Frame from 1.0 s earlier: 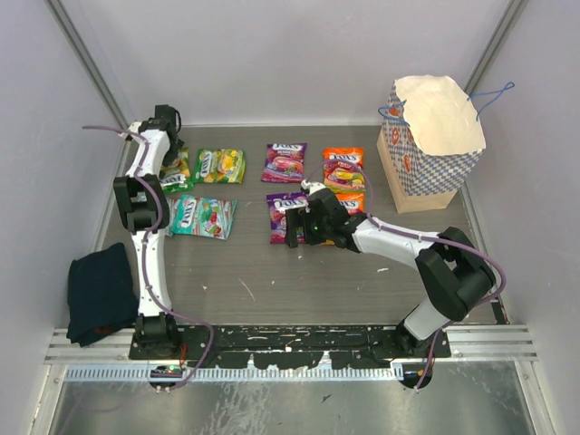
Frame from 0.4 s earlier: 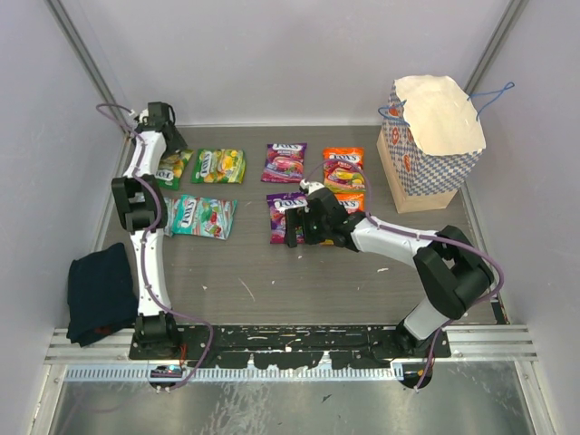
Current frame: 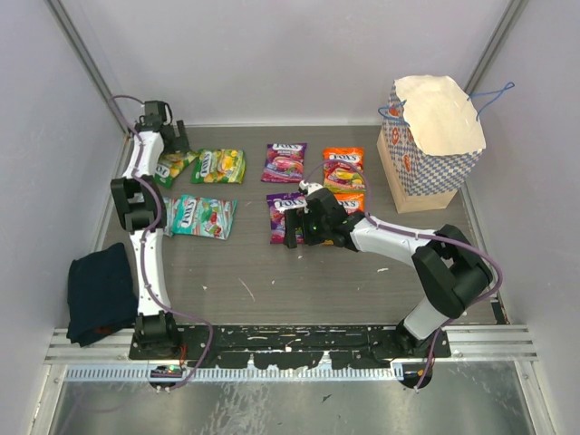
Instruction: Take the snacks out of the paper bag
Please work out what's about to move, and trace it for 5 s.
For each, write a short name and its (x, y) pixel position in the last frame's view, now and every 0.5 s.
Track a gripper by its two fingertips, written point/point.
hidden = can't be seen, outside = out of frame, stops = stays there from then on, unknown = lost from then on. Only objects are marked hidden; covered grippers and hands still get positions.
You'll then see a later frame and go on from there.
robot's left gripper: (161, 158)/(187, 152) (161, 149)/(185, 163) (143, 122)/(172, 115) (154, 176)/(174, 158) (151, 168)/(175, 156) (149, 163)/(176, 160) (145, 161)/(172, 168) (147, 158)/(172, 169) (146, 159)/(172, 167) (148, 163)/(175, 163) (144, 175)/(171, 166)

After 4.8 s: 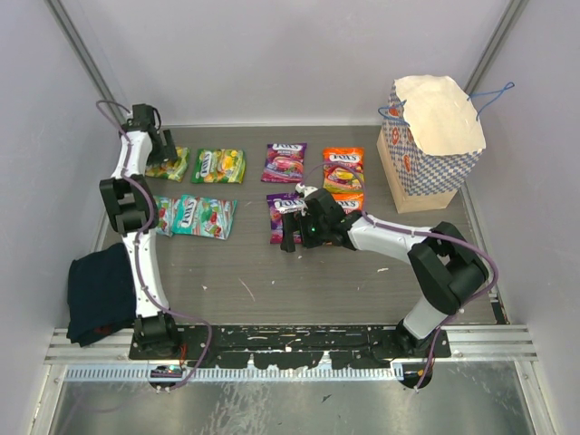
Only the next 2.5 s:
robot's left gripper: (145, 172)/(172, 165) (144, 178)/(169, 168) (137, 159)/(165, 148) (172, 168)/(202, 161) (179, 183)/(208, 179) (180, 179)/(208, 175)
robot's right gripper: (282, 247)/(308, 241) (282, 247)/(307, 240) (277, 242)/(302, 235) (283, 219)/(310, 213) (305, 205)/(335, 202) (308, 203)/(339, 201)

